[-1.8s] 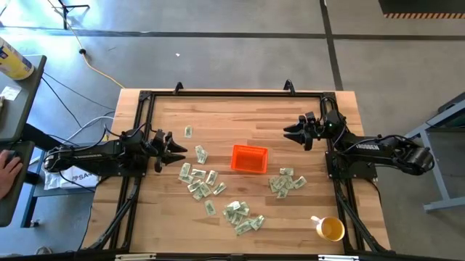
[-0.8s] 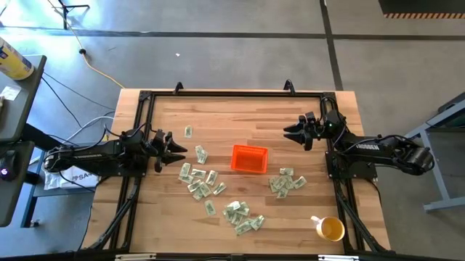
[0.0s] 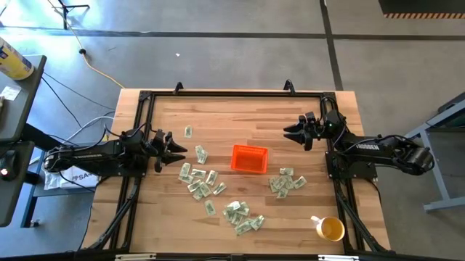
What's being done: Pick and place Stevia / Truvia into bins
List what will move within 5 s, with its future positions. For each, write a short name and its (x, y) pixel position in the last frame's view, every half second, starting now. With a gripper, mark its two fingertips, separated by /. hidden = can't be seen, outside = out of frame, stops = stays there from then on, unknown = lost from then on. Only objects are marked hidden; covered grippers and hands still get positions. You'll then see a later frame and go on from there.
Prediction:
robot's left gripper: (187, 152)/(186, 158) (187, 143)/(187, 145) (187, 143)/(187, 143) (182, 125)/(181, 123) (179, 122)/(179, 120) (184, 110)/(185, 108) (194, 123)/(201, 122) (183, 122)/(190, 123) (182, 129)/(189, 129) stops
robot's right gripper: (284, 135)/(283, 130) (284, 135)/(283, 130) (283, 130)/(283, 125) (287, 112)/(288, 114) (287, 112)/(289, 113) (287, 111)/(288, 111) (284, 120)/(287, 120) (285, 125)/(290, 124) (287, 127)/(293, 125) (289, 128)/(295, 127) (290, 130)/(296, 128)

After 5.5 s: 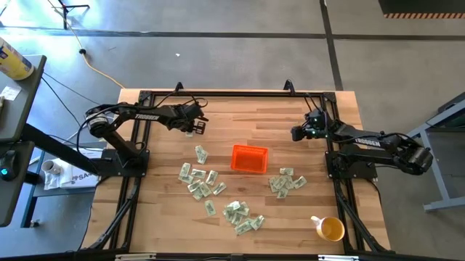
green sweetener packet: (190, 131) (199, 132) hidden hidden (242, 163) stops
green sweetener packet: (286, 171) (286, 171) (286, 171) (286, 171) (286, 171) (286, 171) (286, 171) (285, 171) (284, 167) (277, 154) (264, 148)
robot's left gripper: (189, 128)/(190, 129) (202, 126)/(202, 127) (234, 123)/(234, 124) (245, 151)/(246, 152) (244, 150)/(248, 156) (229, 138)/(234, 143) (211, 136)/(216, 141) (206, 138)/(210, 143) (205, 137)/(209, 143) (205, 137)/(209, 143) (200, 138)/(204, 143)
robot's right gripper: (291, 131)/(297, 130) (292, 130)/(298, 129) (291, 131)/(297, 130) (287, 135)/(292, 133) (279, 146)/(282, 142) (283, 161)/(284, 153) (285, 168)/(286, 159) (284, 175)/(285, 166) (284, 166)/(286, 163) (279, 155)/(279, 155) (258, 152)/(258, 152)

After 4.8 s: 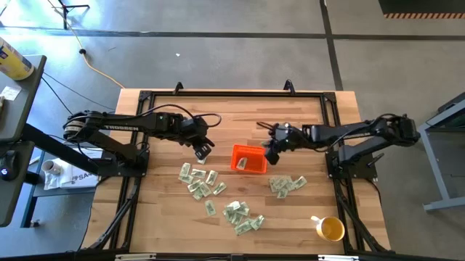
green sweetener packet: (267, 145) (260, 151) (253, 158) (250, 160) stops
green sweetener packet: (203, 157) (203, 157) (203, 157) (203, 157) (203, 157) (203, 157) (202, 157) (209, 155) (231, 154) (249, 153) (254, 154)
robot's left gripper: (202, 138)/(207, 143) (194, 138)/(199, 143) (189, 138)/(194, 143) (194, 146)/(200, 148) (202, 150)/(207, 152) (200, 152)/(206, 154) (199, 151)/(205, 153) (205, 146)/(205, 146) (243, 138)/(244, 138) (246, 145)/(248, 149) (197, 141)/(205, 147)
robot's right gripper: (264, 146)/(264, 146) (249, 156)/(249, 156) (250, 153)/(254, 143) (267, 138)/(274, 129) (267, 137)/(275, 127) (268, 136)/(275, 126) (268, 135)/(276, 125) (266, 128)/(274, 120) (280, 123)/(288, 116) (281, 124)/(289, 117) (276, 126)/(284, 120)

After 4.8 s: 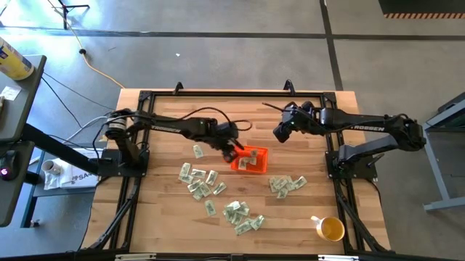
green sweetener packet: (198, 152) hidden hidden hidden (205, 146) (205, 146) (205, 146) hidden hidden (246, 155) (244, 157)
robot's left gripper: (226, 142)/(231, 149) (196, 140)/(204, 145) (194, 152)/(202, 155) (200, 146)/(207, 149) (203, 140)/(211, 143) (199, 139)/(209, 142) (200, 141)/(205, 143) (222, 135)/(222, 136) (247, 137)/(248, 138) (243, 150)/(246, 154) (221, 135)/(227, 144)
robot's right gripper: (279, 123)/(287, 116) (276, 129)/(283, 123) (275, 130)/(282, 124) (274, 130)/(282, 123) (275, 128)/(282, 122) (276, 127)/(284, 121) (276, 127)/(284, 121) (282, 121)/(290, 116) (291, 130)/(299, 125) (290, 151)/(295, 142) (293, 172)/(294, 161)

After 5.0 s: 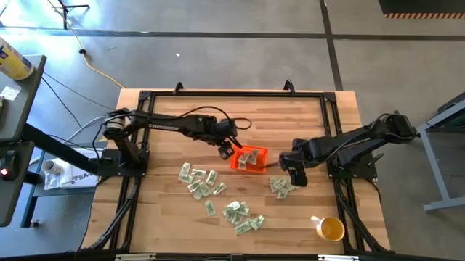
green sweetener packet: (299, 183) hidden hidden (294, 175) (283, 167) (257, 159) (248, 162) stops
green sweetener packet: (289, 183) (289, 183) (289, 183) (287, 180) (284, 175) (284, 176) (284, 176) (284, 176) hidden hidden hidden
robot's left gripper: (221, 135)/(227, 144) (209, 134)/(214, 141) (203, 139)/(208, 144) (195, 138)/(199, 142) (195, 136)/(199, 140) (188, 139)/(192, 144) (181, 137)/(184, 143) (181, 136)/(184, 141) (178, 126)/(183, 130) (178, 125)/(183, 129) (184, 130)/(187, 134)
robot's right gripper: (293, 172)/(294, 161) (297, 185)/(296, 174) (300, 187)/(299, 176) (299, 182)/(300, 177) (285, 168)/(285, 168) (253, 158)/(254, 157) (264, 166)/(271, 158) (283, 181)/(290, 175) (290, 175)/(295, 170) (284, 163)/(284, 163) (277, 156)/(277, 156)

